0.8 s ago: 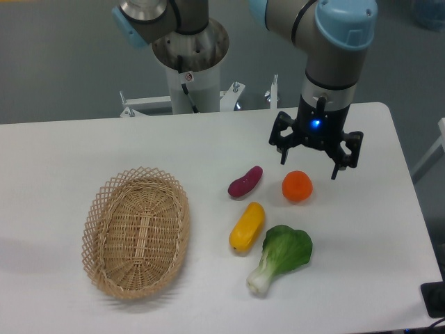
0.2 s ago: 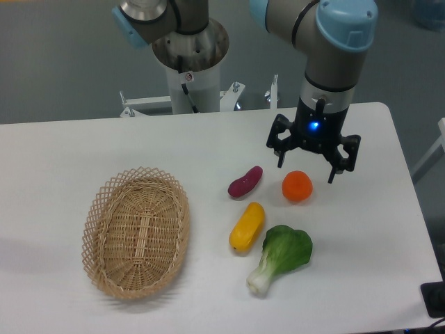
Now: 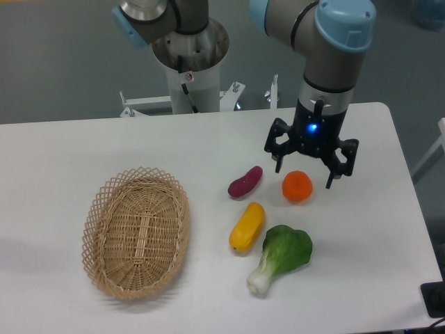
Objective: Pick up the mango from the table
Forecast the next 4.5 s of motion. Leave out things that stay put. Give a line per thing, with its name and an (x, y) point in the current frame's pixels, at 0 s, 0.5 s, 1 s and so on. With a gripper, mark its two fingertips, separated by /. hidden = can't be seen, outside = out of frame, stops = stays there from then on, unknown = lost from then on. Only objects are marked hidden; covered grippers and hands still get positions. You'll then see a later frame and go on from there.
gripper: (326, 186)/(280, 172) (320, 191)/(274, 179) (276, 212)/(236, 197) (271, 232)/(235, 217) (264, 241)/(230, 226) (259, 240)/(226, 225) (251, 238)/(236, 232) (261, 242)/(245, 236) (268, 241)/(247, 235) (264, 235)/(242, 231)

